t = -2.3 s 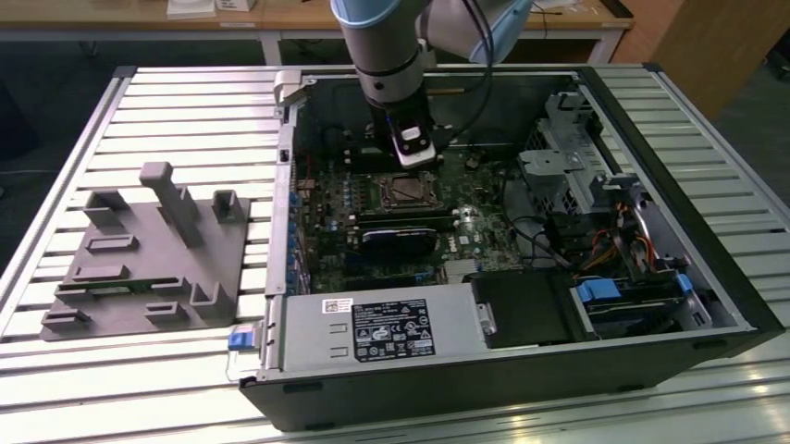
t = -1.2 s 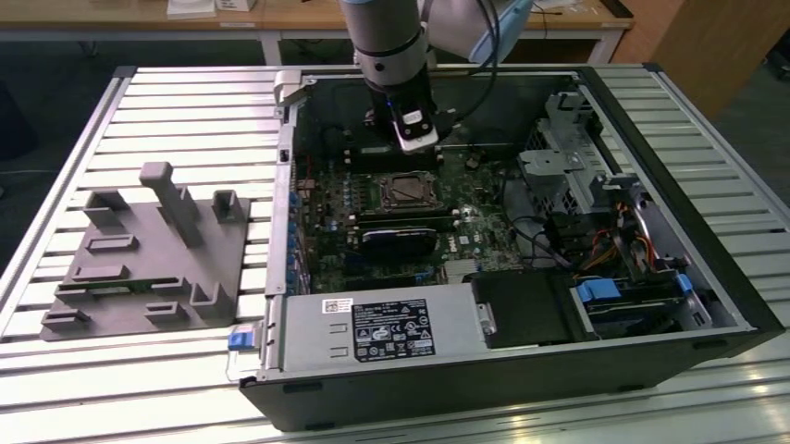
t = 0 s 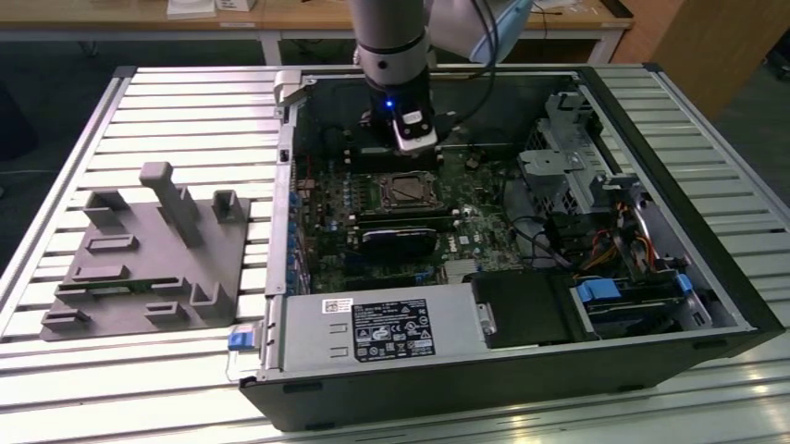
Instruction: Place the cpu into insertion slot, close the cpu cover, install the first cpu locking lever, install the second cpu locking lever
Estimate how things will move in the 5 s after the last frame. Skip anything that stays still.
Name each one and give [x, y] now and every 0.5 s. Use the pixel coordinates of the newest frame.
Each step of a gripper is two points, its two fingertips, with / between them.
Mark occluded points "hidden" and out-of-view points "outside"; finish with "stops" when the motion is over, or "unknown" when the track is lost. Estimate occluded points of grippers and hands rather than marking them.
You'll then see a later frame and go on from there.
gripper: [410, 169]/[410, 169] [409, 175]/[408, 175] [409, 179]/[409, 179] [410, 186]/[410, 186] [411, 187]/[410, 187] [410, 187]/[410, 187] [410, 186]/[409, 186] stops

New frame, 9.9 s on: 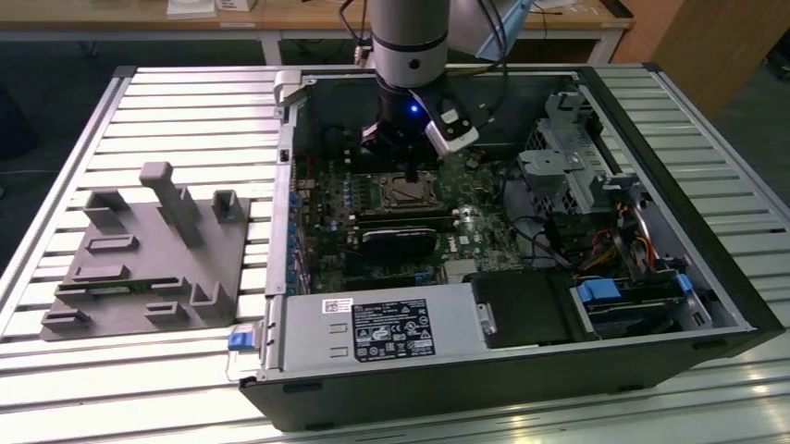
gripper: [412, 183]/[411, 183] [412, 185]/[412, 185] [412, 183]/[412, 183] [413, 180]/[412, 180] [413, 181]/[413, 181] [414, 182]/[413, 182] [414, 185]/[414, 185] [416, 189]/[415, 189] [416, 193]/[416, 193] [414, 198]/[414, 198] [411, 200]/[411, 200]

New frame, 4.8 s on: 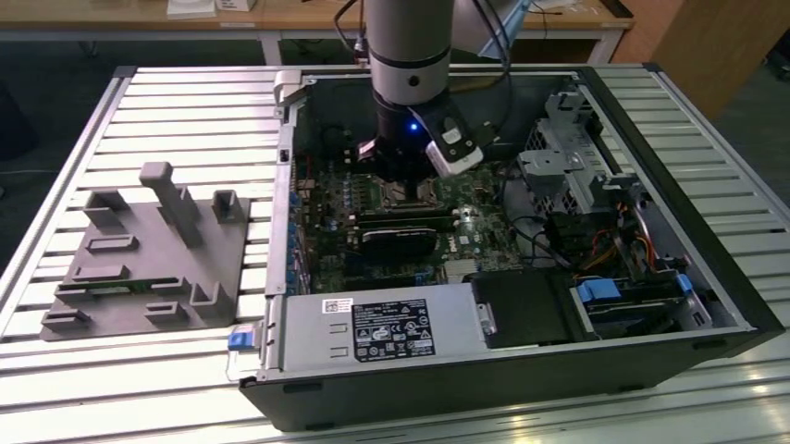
gripper: [412, 199]/[411, 200] [409, 201]/[409, 201] [406, 203]/[406, 203] [406, 205]/[406, 205] [406, 206]/[405, 206] [405, 206]/[405, 206] [404, 209]/[404, 209] [399, 209]/[399, 210] [395, 210]/[394, 210] stops

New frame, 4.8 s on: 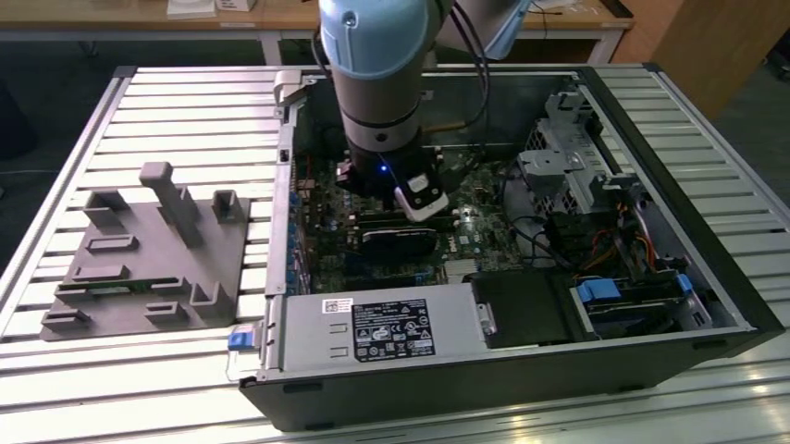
gripper: [390, 208]/[390, 208] [389, 210]/[389, 210] [387, 210]/[387, 210] [388, 213]/[387, 213] [386, 213]/[386, 213] [382, 213]/[382, 213] [380, 212]/[379, 212] [378, 208]/[377, 208] [377, 206]/[376, 206] [377, 203]/[377, 203] [377, 193]/[377, 193]

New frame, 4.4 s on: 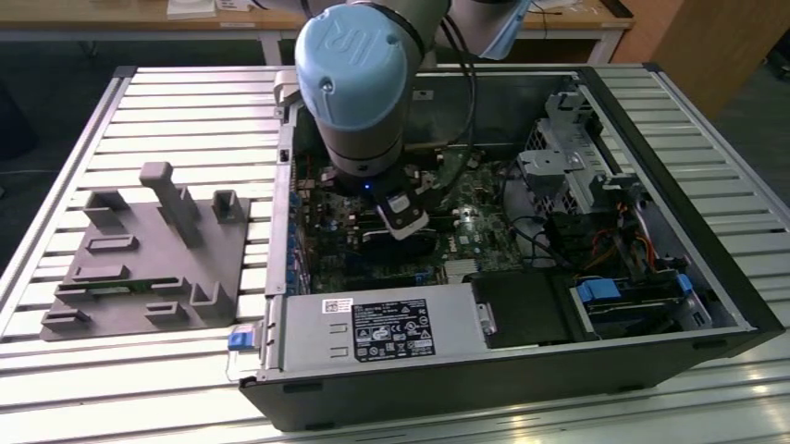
gripper: [377, 204]/[377, 204] [377, 195]/[377, 195] [378, 186]/[377, 186] [380, 185]/[380, 185] [385, 189]/[385, 189] [393, 193]/[392, 193] [399, 195]/[398, 195] [400, 197]/[400, 197] [399, 201]/[398, 201] stops

